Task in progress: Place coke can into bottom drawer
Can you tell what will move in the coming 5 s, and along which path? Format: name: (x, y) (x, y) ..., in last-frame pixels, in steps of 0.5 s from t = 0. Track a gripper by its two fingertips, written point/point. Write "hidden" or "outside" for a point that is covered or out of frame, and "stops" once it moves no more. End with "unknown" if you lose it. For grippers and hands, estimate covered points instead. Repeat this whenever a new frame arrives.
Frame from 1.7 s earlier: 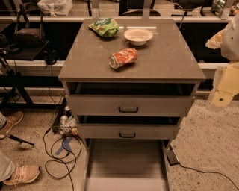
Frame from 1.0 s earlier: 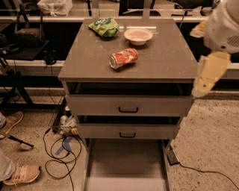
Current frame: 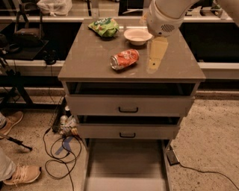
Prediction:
red coke can: (125, 60) (124, 59) (124, 59) (124, 59) (125, 60) (125, 60) (124, 59) (127, 58) (138, 58) (149, 59) (149, 77)
robot gripper with yellow fingers: (151, 72)/(142, 21) (140, 72)/(130, 26) (133, 71)/(122, 29) (128, 71)/(117, 34) (125, 74)/(115, 42) (125, 75)/(116, 50) (123, 71)/(117, 52) (125, 68)/(121, 54) (135, 69)/(131, 54) (146, 71)/(141, 55) (145, 89)/(142, 71)

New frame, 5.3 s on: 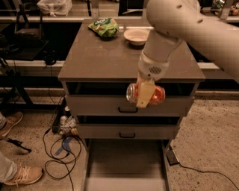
red coke can: (146, 94) (145, 100) (140, 111) (125, 134) (110, 153) (109, 151) (109, 153) (113, 162) (117, 172) (117, 173) (117, 174)
robot gripper with yellow fingers: (141, 107)/(139, 87) (140, 112)/(137, 93) (135, 123)/(133, 104) (119, 145)/(120, 127) (103, 163)/(106, 147) (102, 161)/(105, 146) (102, 162)/(105, 148) (105, 169)/(110, 157) (109, 176)/(114, 166) stops

